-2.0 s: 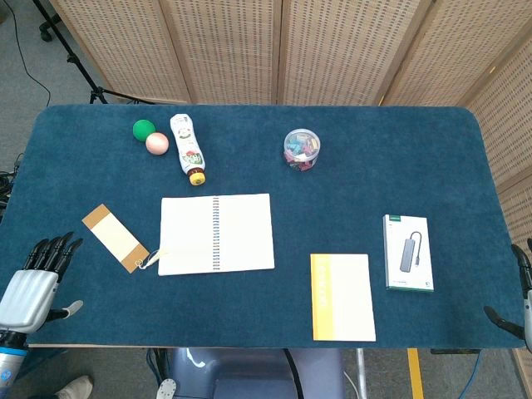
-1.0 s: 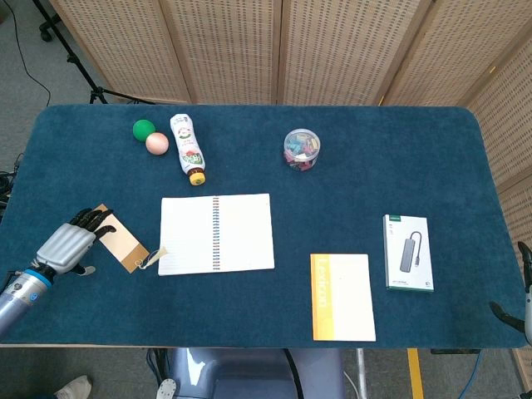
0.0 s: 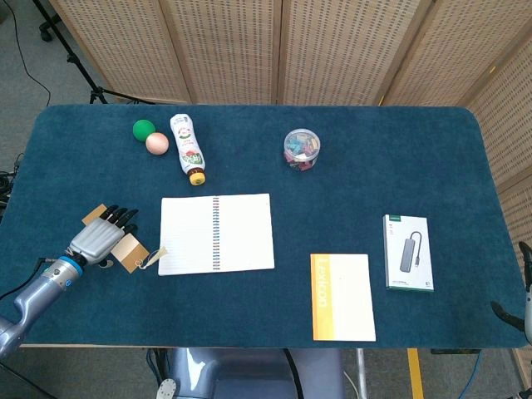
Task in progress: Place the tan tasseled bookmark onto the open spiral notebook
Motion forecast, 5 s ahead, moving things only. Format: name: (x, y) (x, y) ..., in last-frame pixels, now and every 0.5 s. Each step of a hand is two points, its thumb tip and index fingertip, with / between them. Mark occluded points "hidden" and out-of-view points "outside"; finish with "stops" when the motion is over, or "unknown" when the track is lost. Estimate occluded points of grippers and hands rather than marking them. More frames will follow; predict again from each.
tan tasseled bookmark: (116, 239) (111, 239) (111, 231) (144, 230) (197, 240) (231, 233) (239, 235) (237, 230) stops
left robot hand: (112, 263)/(136, 228) (110, 260)/(132, 232) (112, 252)/(130, 227) (141, 254)/(162, 232) (195, 262)/(216, 248) (231, 254)/(251, 244) (239, 254)/(259, 246) (237, 249)/(257, 241) stops
right robot hand: (491, 303)/(520, 242) (491, 303)/(520, 242) (493, 303)/(522, 243) (495, 303)/(526, 243) (499, 301)/(530, 242) (510, 298)/(530, 241) (521, 298)/(530, 241) stops

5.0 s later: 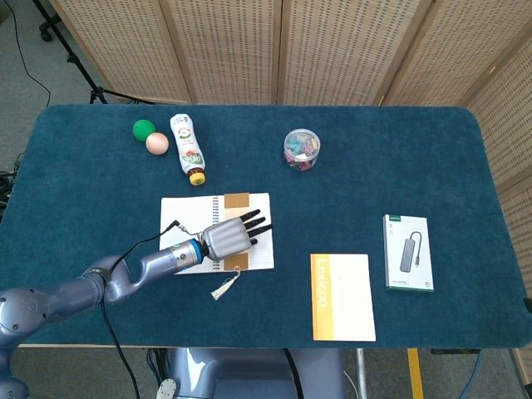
left robot hand: (236, 250)/(257, 242) (235, 251)/(256, 242) (235, 250)/(256, 241) (235, 251)/(257, 241) (234, 250)/(256, 239) (227, 273)/(258, 259) (223, 274)/(254, 260) (225, 275)/(255, 261) stops

